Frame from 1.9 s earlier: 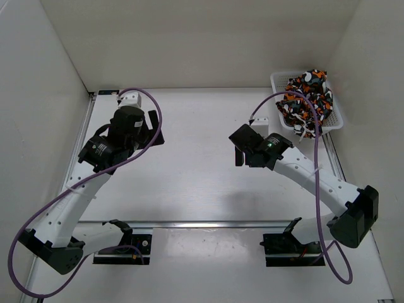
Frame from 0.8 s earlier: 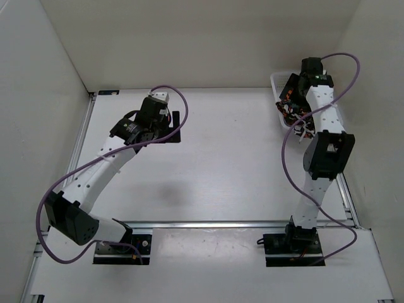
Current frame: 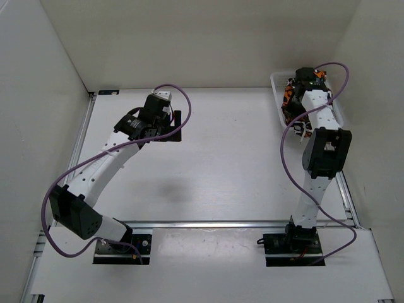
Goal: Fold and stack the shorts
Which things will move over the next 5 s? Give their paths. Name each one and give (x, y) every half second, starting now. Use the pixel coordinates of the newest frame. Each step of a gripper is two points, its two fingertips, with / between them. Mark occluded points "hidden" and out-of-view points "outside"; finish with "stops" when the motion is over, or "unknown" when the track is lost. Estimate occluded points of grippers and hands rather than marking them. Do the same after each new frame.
orange camouflage shorts: (307, 104) (293, 95) (209, 164) (200, 166) (194, 167) (197, 163) (205, 165) (215, 161) (214, 161) (213, 161) (215, 157)
robot's left gripper: (156, 135)/(179, 136) (142, 132)/(165, 128) (109, 129)/(130, 118) (132, 172)/(151, 161) (148, 189)/(150, 187) (148, 166)/(148, 166) (164, 159)/(164, 159) (234, 147)/(248, 148) (176, 172)/(189, 169) (180, 207)/(201, 207) (195, 206)/(197, 206)
robot's right gripper: (291, 117)/(291, 117) (281, 57)/(281, 57) (197, 142)/(210, 137) (222, 168)/(240, 169) (219, 193)/(233, 197) (218, 164)/(218, 164) (231, 148)/(239, 149) (270, 157)/(284, 164) (235, 183)/(251, 185) (228, 184)/(244, 187) (233, 182)/(249, 187)

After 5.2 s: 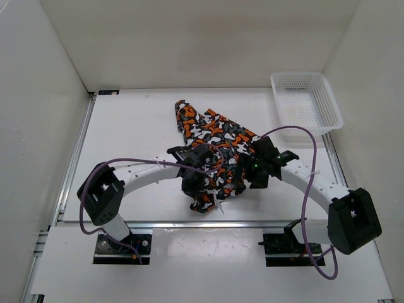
orange camouflage shorts: (215, 155) (214, 150) (193, 121) (209, 166) (213, 179) (214, 177) (209, 141) (202, 135) (204, 140) stops
robot's left gripper: (197, 198)/(199, 198) (191, 192)/(192, 192) (212, 91)/(214, 91) (218, 154)/(237, 154) (169, 195)/(190, 189) (177, 206)/(180, 205) (170, 134)/(170, 134) (150, 128)/(169, 120) (147, 175)/(164, 166) (164, 163)/(168, 161) (154, 128)/(154, 128)
robot's right gripper: (233, 181)/(249, 186) (230, 180)/(245, 185) (271, 130)/(286, 139) (276, 154)/(291, 165) (270, 174)/(283, 185) (273, 175)/(277, 180) (268, 159)/(268, 159) (256, 155)/(256, 155) (257, 156)/(257, 156) stops

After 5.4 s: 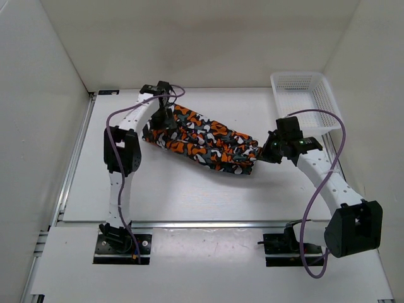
orange camouflage shorts: (201, 140) (204, 140) (207, 141) (203, 143) (210, 145) (211, 145) (212, 146) (211, 146) (204, 147) (195, 148) (201, 149)
robot's left gripper: (150, 139)/(169, 135) (143, 160)/(158, 154) (160, 161)/(177, 153) (167, 149)/(167, 149) (160, 160)/(174, 152) (200, 172)/(215, 171) (156, 175)/(172, 163) (164, 160)/(176, 151) (153, 141)/(153, 141) (153, 119)/(153, 119) (160, 130)/(174, 125)
robot's right gripper: (257, 157)/(257, 157) (257, 158)/(257, 158) (258, 157)/(258, 157) (259, 158)/(259, 158) (261, 155)/(261, 155) (259, 155)/(259, 155) (263, 155)/(263, 155) (262, 156)/(262, 156) (261, 156)/(261, 156) (261, 152)/(261, 152) (262, 140)/(262, 140)

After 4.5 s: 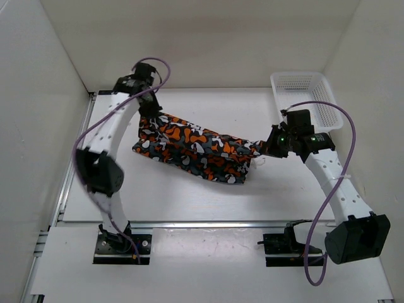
orange camouflage shorts: (194, 148) (201, 149) (200, 148) (201, 148) (201, 148) (201, 148) (202, 149) (203, 149) (202, 149) (201, 147) (199, 164)
robot's left gripper: (155, 118)/(155, 118) (159, 129)/(174, 124) (150, 119)/(163, 115) (160, 142)/(175, 137) (168, 138)/(175, 135) (173, 137)/(175, 137) (169, 140)/(178, 137) (167, 142)/(177, 140) (169, 135)/(170, 135) (155, 128)/(155, 128) (136, 193)/(156, 184)
robot's right gripper: (261, 151)/(261, 151) (262, 140)/(262, 140) (265, 137)/(265, 137) (265, 137)/(265, 137) (265, 137)/(265, 137) (265, 137)/(265, 137) (265, 137)/(265, 137) (265, 138)/(265, 138) (265, 138)/(265, 138) (264, 135)/(264, 135) (267, 182)/(267, 182)

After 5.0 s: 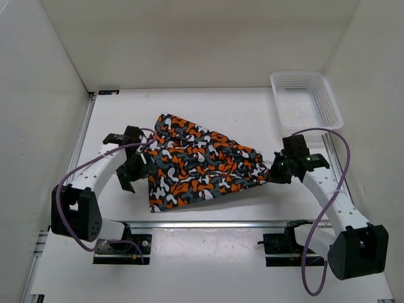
orange camouflage shorts: (199, 164) (201, 166) (203, 160) (194, 131) (193, 133) (195, 133) (198, 143) (200, 146) (200, 146) (205, 135) (174, 132)
robot's left gripper: (136, 191)/(155, 182) (147, 204)/(161, 196) (158, 183)/(158, 183) (145, 147)/(154, 143) (143, 168)/(157, 158) (157, 160)/(158, 159) (158, 164)/(158, 164) (160, 172)/(160, 172) (160, 173)/(160, 173) (141, 96)/(141, 96) (67, 107)/(67, 107)
robot's right gripper: (267, 180)/(267, 180) (267, 183)/(267, 183) (261, 184)/(261, 184) (247, 165)/(247, 165) (248, 166)/(248, 166) (250, 165)/(250, 165) (246, 183)/(254, 187) (250, 182)/(260, 191) (253, 179)/(253, 179) (268, 120)/(268, 120) (298, 127)/(298, 127)

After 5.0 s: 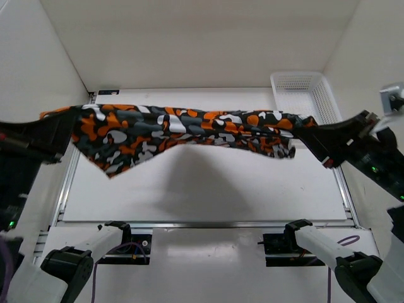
orange camouflage shorts: (174, 131) (185, 160) (188, 169) (190, 156) (192, 160) (201, 168) (203, 174) (201, 175) (200, 175) (197, 175) (186, 172)
robot's left gripper: (71, 104)/(71, 104) (88, 89)/(88, 89) (142, 88)/(142, 88) (140, 86)/(140, 86) (143, 105)/(143, 105) (171, 181)/(171, 181) (162, 207)/(183, 200) (144, 187)/(159, 177) (138, 163)/(149, 156) (142, 164)/(142, 164) (119, 157)/(132, 150)
robot's right gripper: (297, 125)/(297, 125) (296, 129)/(296, 129) (253, 126)/(253, 126) (238, 114)/(238, 114) (245, 123)/(245, 123) (257, 140)/(257, 140) (263, 155)/(265, 156) (262, 164)/(274, 169) (269, 166)/(278, 170) (268, 169)/(276, 172) (258, 168)/(269, 174)

